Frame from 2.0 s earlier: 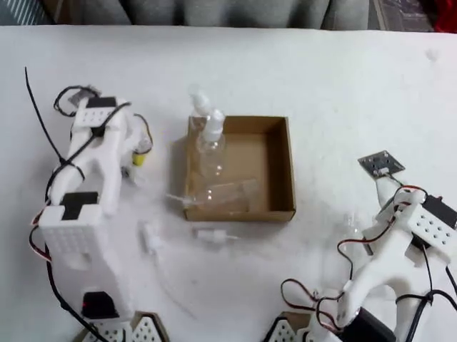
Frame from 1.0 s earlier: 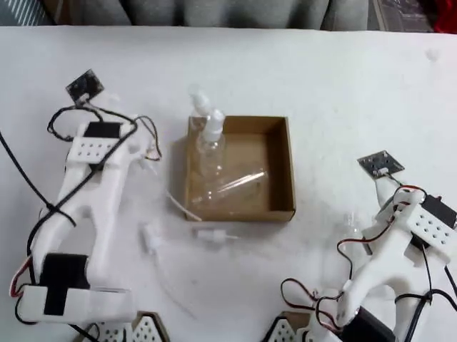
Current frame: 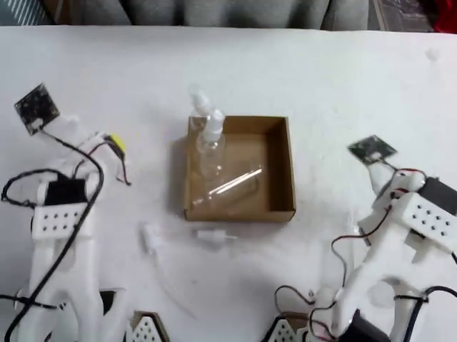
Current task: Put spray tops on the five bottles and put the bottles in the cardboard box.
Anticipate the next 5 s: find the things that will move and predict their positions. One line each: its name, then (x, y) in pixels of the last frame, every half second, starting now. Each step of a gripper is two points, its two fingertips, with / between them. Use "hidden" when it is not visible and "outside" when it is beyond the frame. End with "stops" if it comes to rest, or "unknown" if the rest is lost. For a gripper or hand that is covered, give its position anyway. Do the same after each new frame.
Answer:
clear plastic bottle: (229, 186) (232, 191) (232, 191) (232, 191) (232, 191) (232, 192) (241, 191) (284, 185) (327, 180) (391, 217) (429, 239)
left gripper: (90, 154)/(104, 148) (90, 155)/(106, 152) (96, 157)/(111, 156) (101, 157)/(117, 158) (106, 158)/(122, 159) (109, 158)/(125, 161) (112, 159)/(127, 162) stops
right gripper: (367, 241)/(393, 225) (308, 207)/(318, 180) (270, 208)/(274, 172) (258, 205)/(255, 172) (248, 202)/(239, 174) (244, 203)/(235, 177) (250, 202)/(241, 178) (295, 199)/(291, 172) (340, 195)/(341, 165) (388, 229)/(406, 213) (416, 250)/(448, 240)

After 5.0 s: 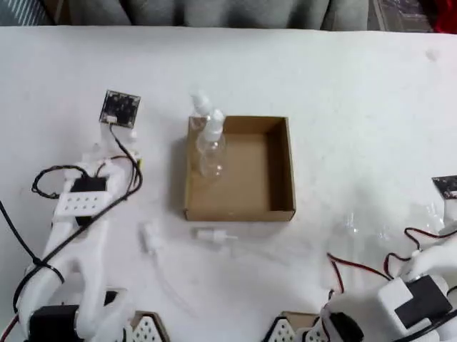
clear plastic bottle: (430, 239) (420, 242) hidden hidden hidden hidden hidden hidden (418, 243) stops
clear plastic bottle: (389, 268) (389, 268) hidden hidden hidden hidden hidden hidden hidden (251, 187) (234, 184)
left gripper: (115, 159)/(131, 162) (115, 159)/(131, 162) (115, 159)/(131, 162) (115, 159)/(131, 162) (115, 159)/(131, 162) (115, 159)/(131, 162) (116, 159)/(132, 163) (116, 159)/(132, 163) (113, 158)/(129, 161) (109, 158)/(125, 159) (82, 151)/(98, 148)
right gripper: (416, 250)/(447, 241) (413, 253)/(447, 237) (391, 258)/(426, 240) (373, 261)/(407, 243) (371, 261)/(405, 245) (369, 261)/(402, 246) (366, 261)/(396, 248) (371, 254)/(400, 241) (333, 223)/(366, 213) (255, 193)/(289, 177) (213, 187)/(246, 163)

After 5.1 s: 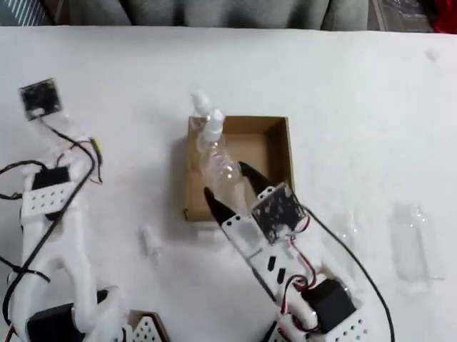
white spray top: hidden hidden (28, 122) (64, 117) (84, 118) (82, 129) (80, 138) (92, 140) (119, 143) (153, 154) (171, 166)
clear plastic bottle: (227, 182) (201, 202) (193, 215) (186, 227) (181, 234) (181, 236) (181, 237) (185, 232) (185, 232) (191, 227) (196, 225)
left gripper: (73, 148)/(89, 145) (38, 128)/(54, 120) (20, 114)/(36, 104) (56, 105)/(74, 98) (77, 104)/(96, 99) (74, 115)/(93, 111) (72, 124)/(91, 120) (86, 125)/(104, 124) (113, 130)/(131, 128) (150, 141)/(168, 141) (170, 153)/(187, 157)
right gripper: (206, 187)/(239, 162) (180, 210)/(210, 179) (172, 225)/(198, 193) (164, 241)/(186, 207) (159, 251)/(179, 216) (159, 252)/(180, 217) (159, 252)/(180, 217) (163, 247)/(184, 212) (163, 247)/(184, 212) (168, 240)/(189, 206) (174, 238)/(194, 203)

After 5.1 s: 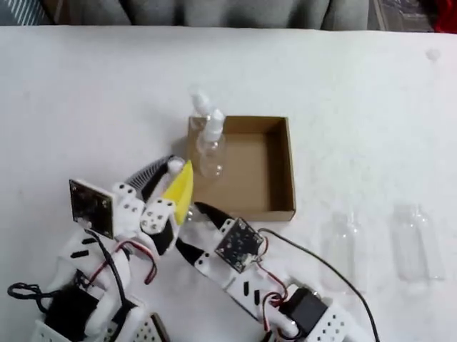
white spray top: (174, 169) (179, 171) (185, 174) (203, 165) (243, 140) (274, 130) (273, 130) (263, 138) (268, 147) (270, 149) (280, 144)
clear plastic bottle: (197, 224) (200, 221) (203, 217) (213, 207) (235, 187) (252, 178) (243, 175) (237, 181) (241, 186) (244, 184) (253, 167)
left gripper: (173, 155)/(190, 160) (174, 159)/(203, 170) (176, 164)/(215, 180) (162, 162)/(202, 175) (125, 150)/(149, 150) (213, 190)/(218, 193) (235, 218)/(240, 224) (229, 223)/(238, 230) (228, 222)/(237, 228) (223, 217)/(233, 222) (187, 199)/(197, 203)
right gripper: (175, 238)/(194, 202) (180, 235)/(201, 199) (184, 231)/(208, 195) (196, 214)/(225, 184) (218, 177)/(254, 162) (241, 161)/(279, 161) (236, 160)/(271, 159) (227, 170)/(264, 166) (230, 176)/(270, 173) (233, 175)/(274, 170) (243, 161)/(287, 155)

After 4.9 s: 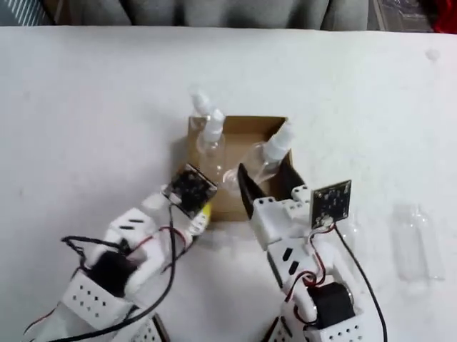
white spray top: (278, 145) (287, 137) (280, 124) (274, 109) (278, 114) (280, 105) (278, 101) (275, 100) (272, 99) (273, 95) (271, 98)
clear plastic bottle: (250, 170) (260, 155) (258, 144) (262, 138) (270, 140) (269, 134) (269, 131) (267, 130) stops
left gripper: (200, 198)/(210, 202) (146, 202)/(156, 206) (141, 212)/(150, 216) (143, 214)/(152, 218) stops
right gripper: (241, 163)/(285, 156) (250, 151)/(292, 148) (246, 140)/(287, 134) (244, 132)/(284, 122) (253, 139)/(290, 130) (254, 130)/(290, 122) (254, 126)/(290, 118) (253, 125)/(288, 117) stops

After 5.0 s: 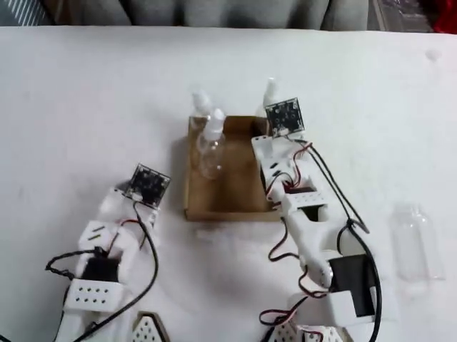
right gripper: (253, 122)/(286, 115) (253, 122)/(286, 115) (255, 123)/(288, 116) (254, 124)/(293, 115) (253, 125)/(298, 114) (256, 132)/(301, 122) (259, 147)/(307, 136) (262, 163)/(313, 150) (280, 185)/(332, 174) (324, 211)/(375, 203) (374, 229)/(421, 213)

